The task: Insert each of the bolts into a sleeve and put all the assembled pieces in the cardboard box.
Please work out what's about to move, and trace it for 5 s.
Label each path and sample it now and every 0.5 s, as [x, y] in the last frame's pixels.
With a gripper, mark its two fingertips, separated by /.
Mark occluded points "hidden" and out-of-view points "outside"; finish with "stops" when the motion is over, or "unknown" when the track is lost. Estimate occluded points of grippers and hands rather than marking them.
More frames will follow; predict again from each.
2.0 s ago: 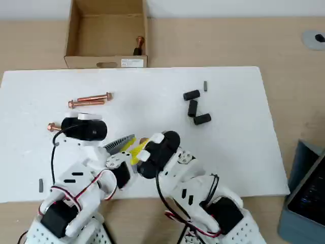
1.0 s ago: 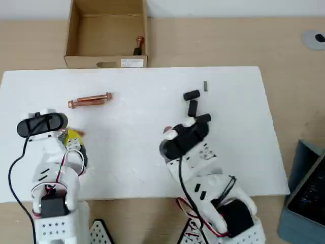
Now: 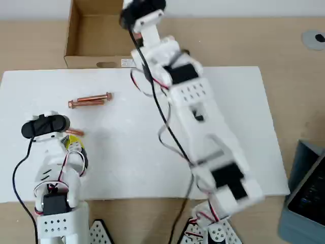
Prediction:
copper bolt: [141, 42] hidden hidden hidden hidden [121, 51] stops
black sleeve: [140, 43] hidden hidden [121, 47] stops
right gripper: [137, 45]/[145, 40] [125, 42]/[133, 37] [124, 49]/[132, 41] [124, 48]/[138, 34] [129, 47]/[142, 34] [143, 46]/[157, 35] [166, 50]/[181, 41] [190, 65]/[206, 59] [189, 81]/[205, 77] [188, 97]/[205, 95] [187, 107]/[201, 106]

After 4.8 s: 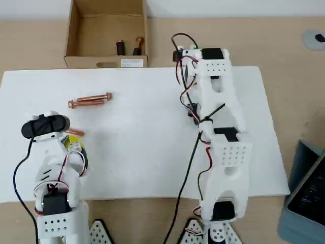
black sleeve: [192, 108] [191, 109] [191, 109] [185, 100] hidden hidden [232, 126] [231, 131] [230, 131] stops
left gripper: [67, 135]/[71, 135] [67, 135]/[71, 135] [67, 135]/[71, 135] [67, 135]/[71, 135] [66, 135]/[69, 135] [63, 138]/[67, 138] [59, 140]/[61, 142] [54, 136]/[51, 145] [56, 128]/[48, 142] [60, 126]/[51, 137] [60, 126]/[56, 131]
right gripper: [188, 106]/[204, 105] [186, 107]/[198, 107] [186, 107]/[196, 108] [179, 99]/[189, 99] [206, 103]/[215, 103] [228, 112]/[238, 112] [229, 126]/[238, 127] [227, 132]/[236, 133] stops

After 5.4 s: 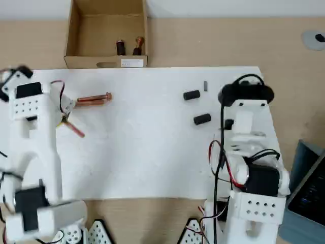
copper bolt: [70, 126] [80, 125] [92, 124] [107, 123] [122, 124] [130, 133] [133, 135] [133, 135] [135, 134] [146, 152] [148, 153]
black sleeve: [231, 125] hidden hidden hidden [154, 148] [150, 150] [151, 150] [151, 150] [150, 150] hidden hidden
left gripper: [64, 119]/[61, 123] [73, 119]/[75, 117] [82, 118]/[90, 113] [96, 117]/[107, 113] [109, 117]/[120, 112] [118, 124]/[129, 121] [121, 126]/[132, 123] [121, 125]/[132, 123] [123, 125]/[135, 122] [136, 144]/[147, 144] [136, 147]/[150, 149]
right gripper: [226, 126]/[236, 127] [221, 130]/[230, 129] [208, 135]/[217, 132] [173, 145]/[180, 139] [151, 152]/[158, 146] [148, 154]/[154, 147] [148, 154]/[154, 147] [148, 154]/[154, 147] [147, 154]/[154, 147] [147, 157]/[153, 150] [146, 157]/[153, 151]

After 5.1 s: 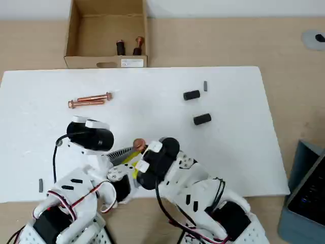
copper bolt: [121, 51] [121, 51] [121, 51] [121, 51] [121, 51] [121, 51] [121, 51] [121, 51] [118, 52] [108, 58] [103, 64]
black sleeve: [121, 48] [121, 48] [121, 48] [121, 48] [121, 48] [121, 48] [121, 48] [121, 48] [117, 49] [102, 53] hidden
copper bolt: [148, 154] [151, 155] [164, 145] hidden hidden hidden [166, 29] hidden hidden hidden [130, 48]
black sleeve: hidden hidden hidden hidden hidden [189, 60] [167, 30] hidden hidden hidden [132, 44]
left gripper: [137, 147]/[150, 150] [122, 133]/[141, 137] [76, 130]/[79, 130] [72, 143]/[75, 143] [75, 147]/[78, 147] [77, 150]/[80, 150] stops
right gripper: [146, 158]/[153, 151] [148, 158]/[154, 151] [161, 149]/[168, 143] [194, 134]/[203, 130] [198, 102]/[207, 99] [185, 63]/[194, 59] [152, 36]/[160, 31] [131, 44]/[138, 38] [124, 47]/[134, 37] [124, 46]/[139, 29] [135, 47]/[149, 32]

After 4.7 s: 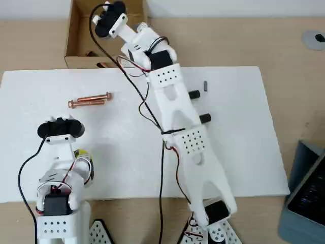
black sleeve: [202, 119] [202, 119] [202, 119] [202, 119] [202, 119] [202, 119] [202, 119] [202, 118] [200, 115] [198, 111] hidden
right gripper: [125, 45]/[140, 29] [142, 49]/[154, 34] [156, 55]/[168, 40] [179, 79]/[188, 63] [202, 103]/[208, 85] [205, 113]/[209, 96] [204, 121]/[205, 104] [203, 123]/[202, 110] [201, 119]/[200, 111] [199, 109]/[200, 100] [201, 99]/[205, 91]

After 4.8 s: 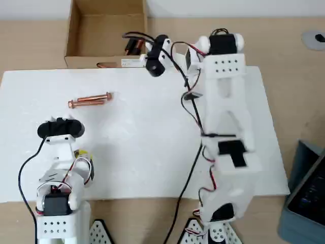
black sleeve: hidden hidden [204, 132] [214, 141] [219, 138] [220, 136] [217, 135] [217, 135] [217, 135] [217, 135] [221, 131]
copper bolt: [86, 104] [86, 104] [86, 104] [86, 104] [86, 104] [86, 104] [86, 104] [86, 104] [88, 111] [112, 131] [146, 129]
left gripper: [77, 150]/[80, 150] [77, 150]/[80, 150] [65, 148]/[69, 148] [57, 131]/[60, 131] [65, 110]/[68, 113] [81, 95]/[88, 99] [93, 92]/[98, 101] [102, 90]/[106, 99] [104, 92]/[107, 96] [102, 88]/[106, 92] [98, 66]/[102, 69]
right gripper: [200, 97]/[203, 88] [203, 103]/[208, 95] [203, 136]/[210, 130] [212, 144]/[220, 139] [217, 141]/[225, 136] [217, 138]/[225, 134] [215, 138]/[223, 133] [214, 138]/[222, 133] [214, 138]/[222, 133] [214, 138]/[222, 133] [218, 134]/[226, 130]

